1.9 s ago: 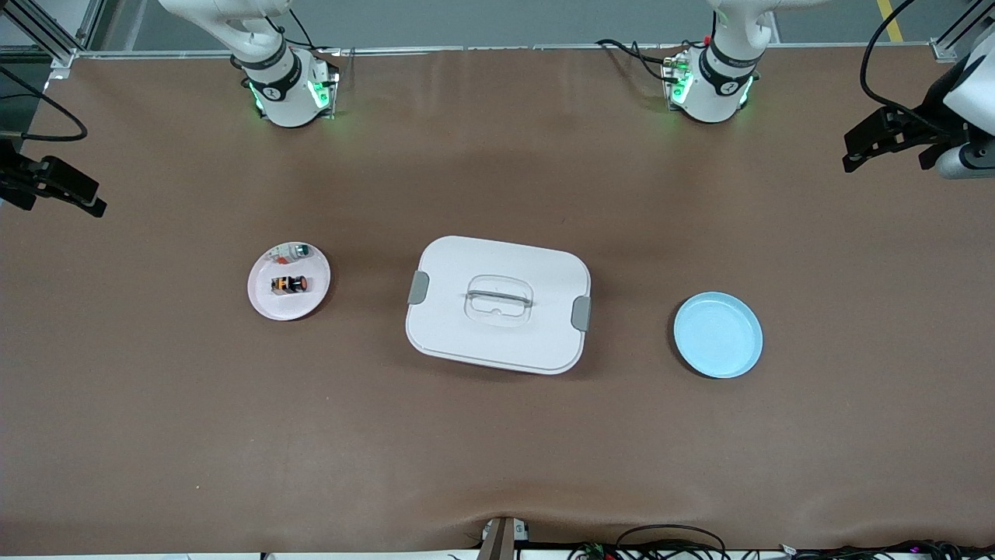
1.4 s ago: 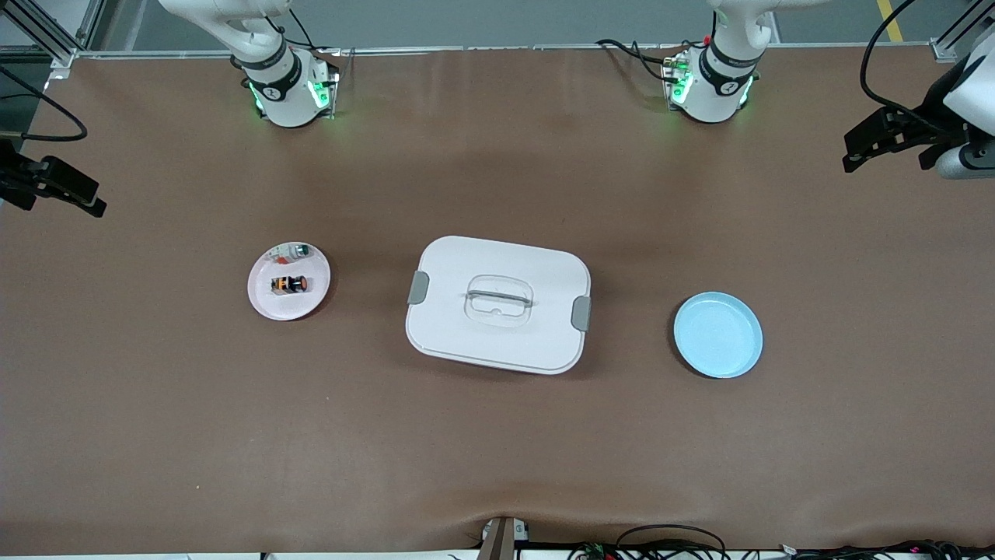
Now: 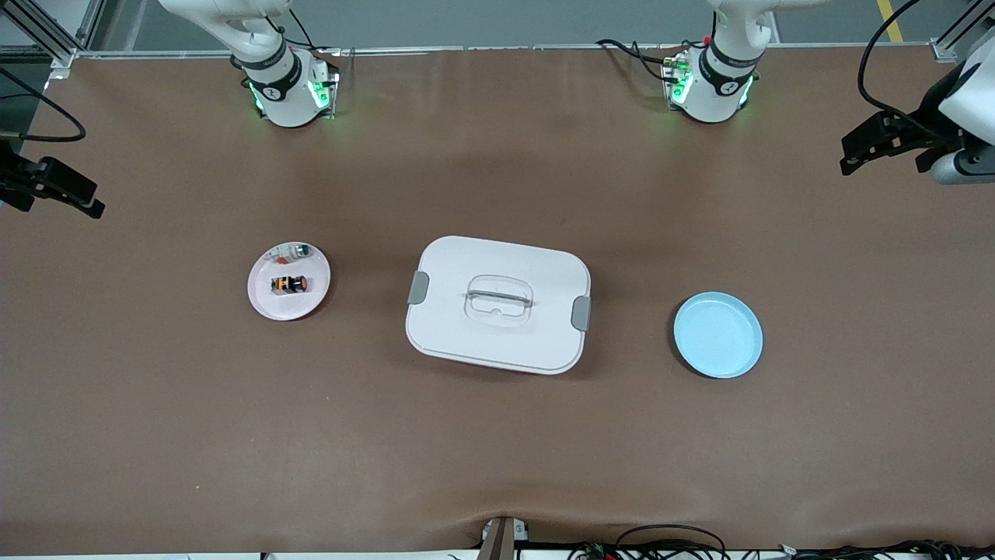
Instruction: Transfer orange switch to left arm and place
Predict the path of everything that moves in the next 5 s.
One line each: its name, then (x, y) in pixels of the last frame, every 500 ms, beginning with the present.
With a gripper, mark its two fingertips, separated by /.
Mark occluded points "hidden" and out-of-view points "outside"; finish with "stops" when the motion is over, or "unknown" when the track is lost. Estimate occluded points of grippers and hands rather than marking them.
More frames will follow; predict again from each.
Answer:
robot's left gripper: (846, 169)/(915, 167) (830, 170)/(898, 169) (819, 185)/(886, 186) (818, 187)/(885, 188) (825, 188)/(892, 188) (836, 189)/(903, 187) (839, 188)/(906, 187) stops
robot's right gripper: (33, 206)/(99, 212) (31, 206)/(97, 213) (30, 207)/(96, 214) (29, 207)/(94, 214) (27, 206)/(93, 214) (27, 206)/(93, 214) (29, 207)/(94, 214) (31, 226)/(91, 234) (87, 260)/(143, 259) (177, 282)/(222, 287) (242, 288)/(283, 289)

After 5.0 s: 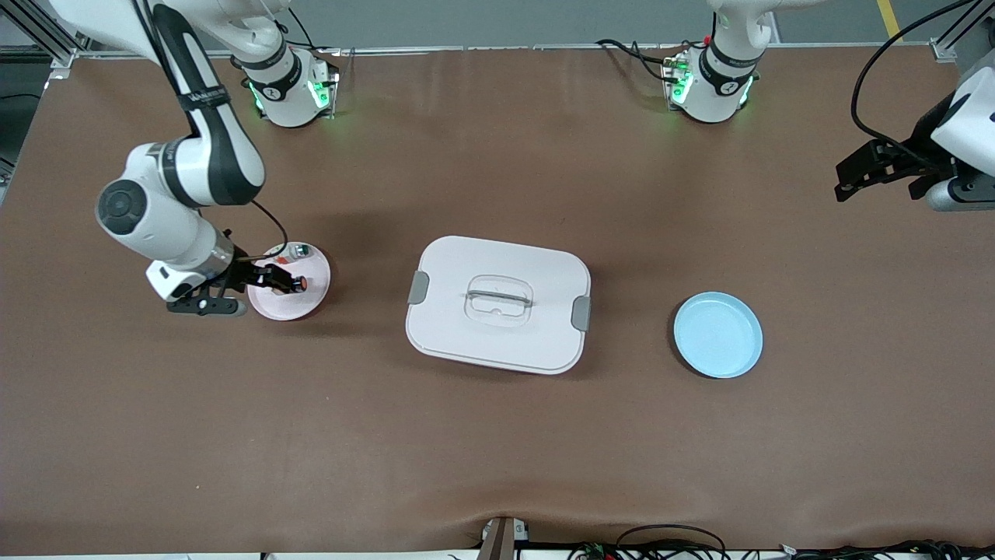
orange and black switch: (288, 285) (288, 285) (288, 285) (288, 285) (288, 285) (288, 285) (292, 280) (312, 274) (379, 271) (446, 258) (516, 262)
robot's left gripper: (841, 195)/(908, 194) (839, 203)/(905, 201) (837, 206)/(904, 204) (841, 206)/(907, 204) (849, 207)/(915, 204) (848, 205)/(914, 202) (850, 198)/(918, 197) (853, 195)/(920, 194) (842, 196)/(909, 195) (798, 195)/(861, 200) (758, 185)/(812, 198)
robot's right gripper: (242, 288)/(284, 289) (250, 290)/(291, 288) (256, 293)/(296, 288) (262, 292)/(301, 287) (262, 290)/(300, 285) (262, 288)/(295, 284) (276, 279)/(303, 280) (298, 267)/(326, 274) (370, 252)/(394, 272) (452, 235)/(468, 265) (537, 243)/(543, 280)

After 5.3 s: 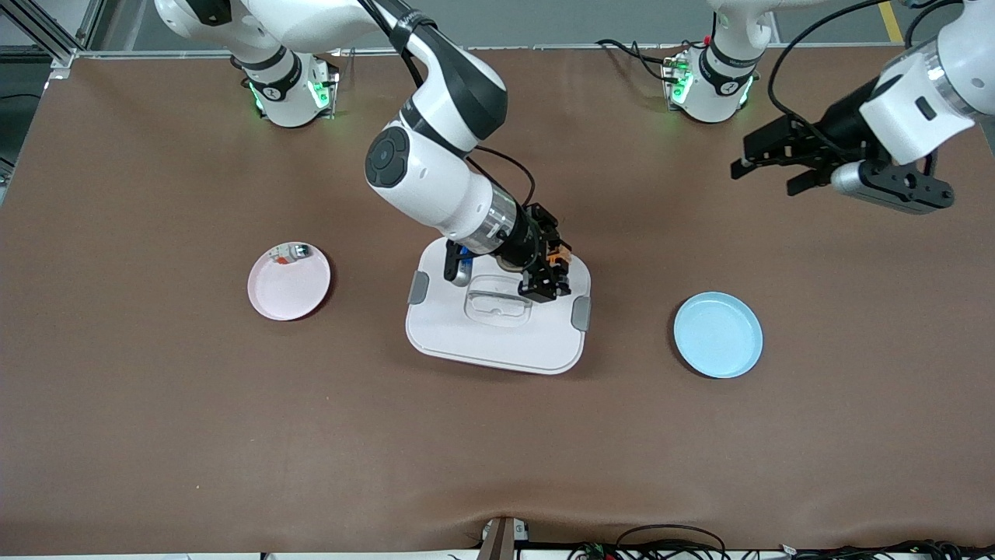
orange and black switch: (557, 264) (586, 243) (591, 240) (595, 236) (596, 237) (606, 248) (642, 266) (702, 279) (750, 290) (763, 289) (760, 283)
robot's left gripper: (735, 173)/(786, 188) (648, 193)/(697, 214) (612, 224)/(653, 242) (584, 229)/(623, 247) (583, 232)/(603, 242) (584, 233)/(604, 243) (632, 259)/(653, 266) (691, 268)/(713, 273) (733, 280)/(756, 284) (757, 282)/(781, 290) (752, 269)/(775, 281)
robot's right gripper: (567, 254)/(567, 291) (598, 234)/(593, 276) (607, 225)/(602, 267) (610, 224)/(604, 267) (611, 223)/(605, 267) (612, 224)/(606, 267) (609, 216)/(601, 274) (550, 219)/(563, 270) (424, 228)/(466, 259) (296, 242)/(350, 249) (158, 241)/(216, 232)

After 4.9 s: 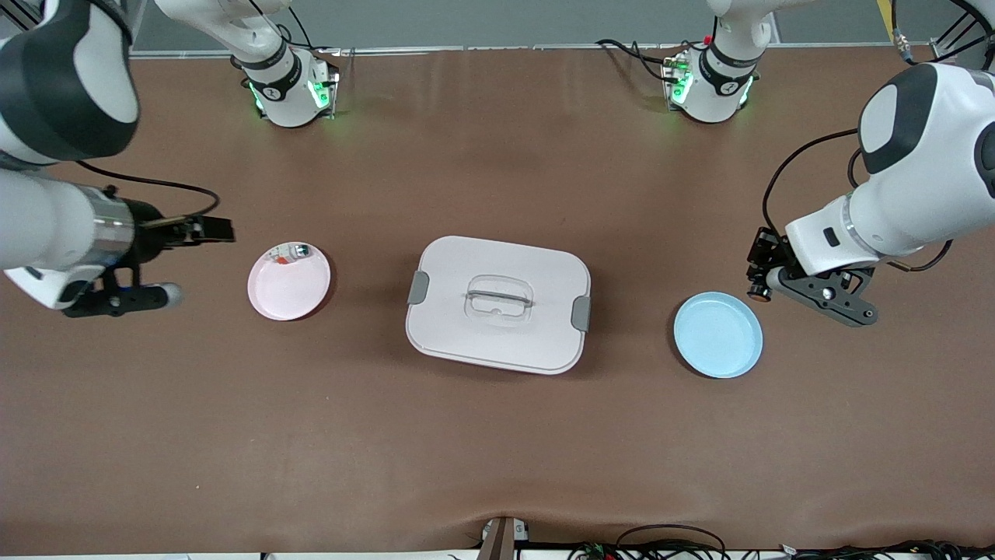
orange and black switch: (759, 283) (768, 282) (773, 285) (757, 296) (739, 311) (729, 328) (725, 334) stops
robot's left gripper: (752, 270)/(774, 282) (769, 269)/(791, 284) (774, 270)/(791, 288) (757, 286)/(771, 304) (741, 300)/(750, 319) (727, 322)/(731, 341) (735, 327)/(737, 345) (729, 330)/(729, 347) (724, 328)/(724, 345) (724, 320)/(729, 358) (731, 315)/(755, 356)
robot's right gripper: (171, 241)/(228, 234) (126, 235)/(186, 226) (124, 235)/(185, 225) (117, 235)/(178, 227) (69, 225)/(132, 223) (56, 226)/(115, 224) (42, 219)/(104, 217) (21, 214)/(86, 211) (38, 202)/(102, 198) (42, 193)/(106, 190) (41, 194)/(105, 191)

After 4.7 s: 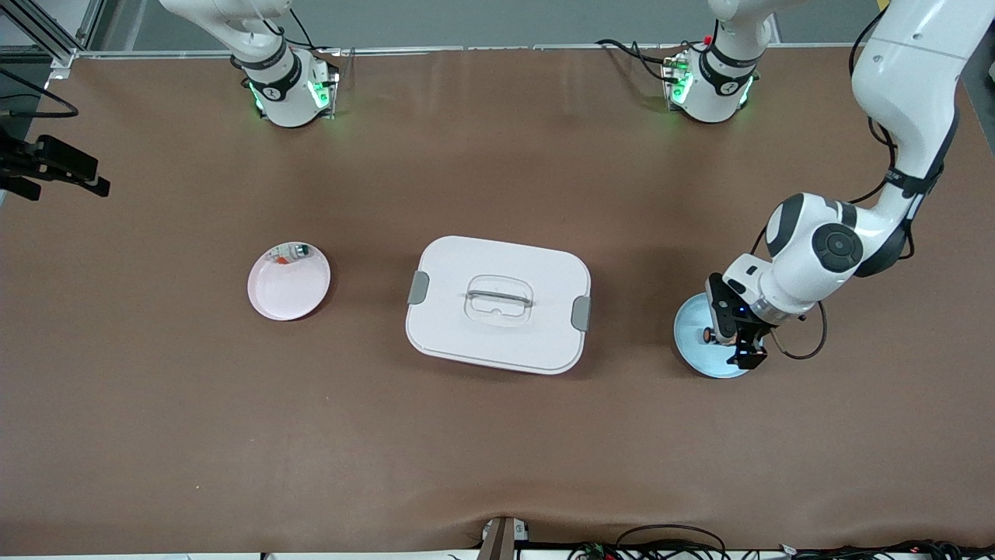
robot's left gripper: (723, 320)/(732, 361) (737, 309)/(770, 348) (762, 286)/(818, 302) (821, 243)/(887, 242) (877, 226)/(948, 222) (852, 197)/(925, 196) (857, 182)/(929, 182) (855, 177)/(926, 177) (846, 178)/(914, 179) (837, 186)/(904, 187) (850, 179)/(916, 179)
robot's right gripper: (42, 194)/(106, 190) (38, 193)/(102, 191) (29, 195)/(92, 196) (28, 194)/(91, 199) (17, 198)/(82, 204) (17, 199)/(83, 204) stops

